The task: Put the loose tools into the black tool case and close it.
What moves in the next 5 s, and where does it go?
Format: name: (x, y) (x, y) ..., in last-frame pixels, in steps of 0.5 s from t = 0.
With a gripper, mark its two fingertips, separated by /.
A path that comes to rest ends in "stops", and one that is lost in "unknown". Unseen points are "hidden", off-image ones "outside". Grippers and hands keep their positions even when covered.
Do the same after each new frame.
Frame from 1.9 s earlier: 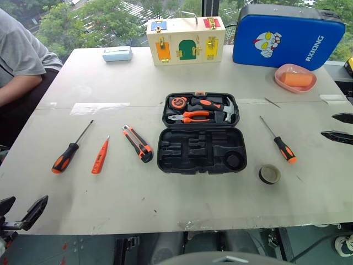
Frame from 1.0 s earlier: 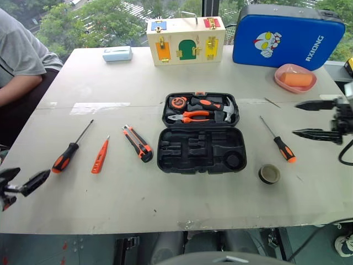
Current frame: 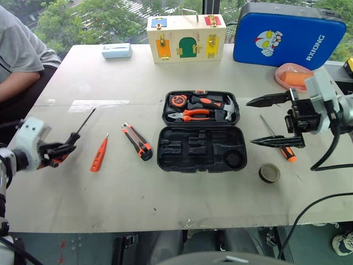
black and orange screwdriver: (71, 141) (129, 136) (186, 131) (189, 130) (189, 129) (191, 130) (193, 130) (196, 129) (194, 130) (194, 130) (190, 130)
black and orange screwdriver: (280, 142) (279, 141) (277, 140) (279, 140) (279, 140) (280, 141) (281, 141) (284, 142) (281, 141) (281, 141) (271, 123)
orange voltage tester pen: (99, 155) hidden hidden hidden hidden hidden hidden (108, 152) (105, 153) (105, 153) (100, 157)
orange and black utility knife: (137, 142) (137, 142) (136, 142) (138, 141) (139, 141) (140, 141) (142, 141) (145, 140) (142, 141) (142, 141) (139, 143)
left gripper: (71, 145)/(76, 147) (125, 137)/(127, 142) (180, 130)/(179, 137) (185, 126)/(182, 144) (192, 129)/(190, 132) (190, 126)/(188, 129) (194, 125)/(194, 131) (184, 112)/(186, 135) (193, 120)/(194, 146) (190, 120)/(192, 147) (167, 131)/(170, 155)
right gripper: (246, 104)/(250, 141) (252, 113)/(252, 148) (258, 122)/(254, 154) (260, 120)/(255, 152) (261, 119)/(255, 151) (263, 122)/(256, 153) (284, 122)/(271, 147) (334, 149)/(311, 162) (329, 138)/(304, 149) (295, 143)/(281, 147) (276, 123)/(268, 130)

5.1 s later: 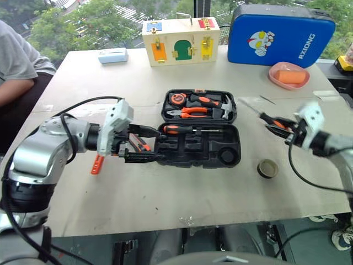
black tool case: (198, 130) (202, 129) (200, 129) (200, 129) (200, 129) (199, 129) (198, 130) (204, 129) stops
black and orange screwdriver: (189, 130) (192, 129) (190, 130) (190, 130) (190, 130) (190, 130) (189, 131) (194, 129) (193, 130) (194, 130) (196, 130)
black and orange screwdriver: (268, 118) (211, 131) (212, 135) (212, 137) (213, 137) (211, 138) (211, 138) (216, 138) (214, 138) (215, 138) (217, 139)
orange voltage tester pen: (99, 158) (103, 155) (100, 156) (100, 156) (100, 156) (100, 157) (99, 157) (105, 153) (101, 152) (125, 141) (172, 123)
black tape roll: (268, 169) (272, 171) (270, 170) (269, 170) (270, 170) (268, 170) (269, 170) (273, 172) (272, 172) (274, 173) (275, 174)
left gripper: (161, 134)/(165, 157) (158, 129)/(164, 153) (161, 128)/(166, 152) (161, 128)/(167, 152) (162, 127)/(168, 152) (153, 132)/(161, 154) (113, 154)/(130, 166) (79, 165)/(103, 169) (94, 157)/(103, 158) (122, 141)/(125, 145) (163, 120)/(164, 130)
right gripper: (273, 118)/(265, 126) (217, 128)/(212, 137) (217, 130)/(214, 139) (213, 120)/(210, 142) (205, 129)/(204, 133) (204, 130)/(204, 135) (209, 113)/(210, 130) (211, 118)/(217, 152) (210, 123)/(217, 163) (217, 131)/(224, 171) (229, 144)/(234, 182)

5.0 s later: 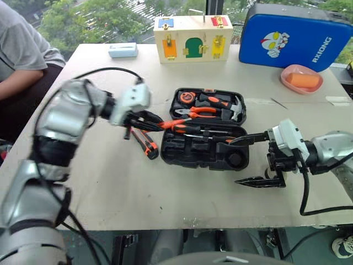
orange voltage tester pen: (172, 123) (182, 139) (190, 140) (184, 139) (185, 140) (185, 140) (181, 141) (185, 140) (181, 141) (185, 139) (187, 139)
left gripper: (163, 120)/(164, 130) (180, 135)/(179, 142) (188, 137)/(186, 145) (180, 134)/(174, 151) (184, 128)/(183, 132) (188, 135)/(186, 139) (182, 137)/(180, 141) (109, 156)/(125, 168) (102, 147)/(124, 156) (127, 143)/(143, 142) (147, 130)/(155, 132)
right gripper: (229, 144)/(234, 182) (232, 144)/(231, 182) (233, 143)/(231, 180) (232, 138)/(229, 176) (231, 139)/(228, 175) (232, 136)/(228, 171) (229, 133)/(226, 168) (217, 126)/(217, 160) (216, 125)/(216, 158) stops

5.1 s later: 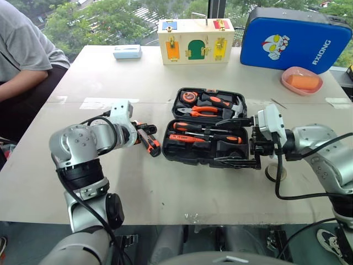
orange and black utility knife: (147, 139) (148, 139) (123, 144) (125, 146) (125, 145) (127, 139) (168, 133) (195, 144) (195, 151) (194, 153) (194, 155)
left gripper: (151, 127)/(157, 130) (142, 129)/(147, 131) (124, 130)/(127, 134) (135, 133)/(140, 137) (125, 142)/(135, 148) (124, 140)/(133, 145) (160, 132)/(162, 141) (187, 138)/(183, 151) (188, 144)/(183, 155) (187, 145)/(183, 155) (186, 147)/(183, 155)
right gripper: (215, 124)/(213, 159) (215, 126)/(212, 163) (221, 130)/(218, 165) (221, 128)/(217, 163) (219, 124)/(215, 159) (217, 123)/(214, 158) (227, 137)/(224, 172) (236, 145)/(232, 180) (238, 144)/(232, 179) (237, 143)/(232, 177) (237, 141)/(231, 175)

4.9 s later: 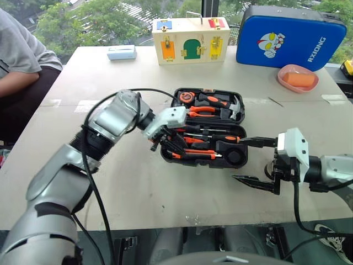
black tape roll: (275, 172) (276, 172) (277, 172) (277, 172) (276, 172) (276, 172) (267, 167) (239, 146) (238, 155) (237, 157) (237, 158)
left gripper: (187, 146)/(184, 155) (184, 150)/(183, 155) (189, 148)/(187, 152) (196, 125)/(195, 152) (202, 136)/(200, 168) (202, 134)/(199, 165) (202, 133)/(201, 164) (199, 133)/(199, 164) (196, 135)/(198, 165) (188, 135)/(190, 159) (177, 134)/(177, 148)
right gripper: (237, 141)/(231, 176) (236, 140)/(231, 174) (240, 141)/(234, 174) (317, 168)/(296, 188) (295, 167)/(281, 195) (274, 169)/(266, 184) (264, 167)/(258, 172) (234, 147)/(230, 156) (235, 148)/(230, 163) (236, 143)/(236, 164) (242, 140)/(243, 153)

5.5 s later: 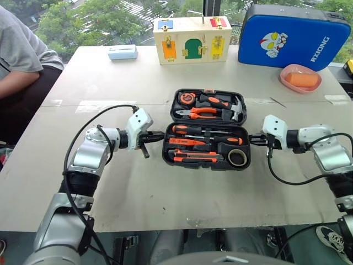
black tool case: (207, 130) (210, 143) (213, 155) (213, 154) (211, 154) (211, 154) (211, 144) (212, 134) (213, 132) (218, 146) (223, 160)
black and orange screwdriver: (197, 131) (199, 143) (200, 155) (201, 154) (199, 154) (199, 154) (200, 149) (200, 143) (200, 140) hidden hidden
black and orange screwdriver: (218, 139) (221, 152) (224, 164) (224, 163) (223, 163) (223, 163) (223, 156) (223, 149) (223, 145) hidden hidden
orange voltage tester pen: (188, 142) (189, 156) (191, 169) (191, 168) (190, 169) (190, 169) (191, 163) (192, 157) (193, 153) hidden hidden
orange and black utility knife: (195, 156) (198, 172) (201, 187) (201, 185) (199, 186) (199, 186) (201, 179) (202, 172) (203, 167) hidden hidden
black tape roll: (237, 158) (243, 172) (249, 185) (247, 184) (246, 184) (246, 184) (246, 176) (246, 167) (247, 162) hidden hidden
left gripper: (165, 134)/(164, 137) (166, 150)/(165, 155) (165, 167)/(164, 172) (142, 140)/(155, 146) (173, 121)/(173, 126) (175, 127)/(175, 131) (174, 122)/(173, 126) (172, 117)/(172, 121) (167, 117)/(168, 122) (145, 128)/(152, 136) (124, 138)/(137, 150)
right gripper: (249, 136)/(249, 142) (255, 152)/(256, 158) (261, 168)/(263, 175) (268, 128)/(259, 146) (241, 126)/(238, 130) (246, 124)/(244, 128) (248, 116)/(246, 120) (250, 108)/(248, 113) (254, 111)/(252, 118) (260, 143)/(260, 157) (266, 176)/(269, 197)

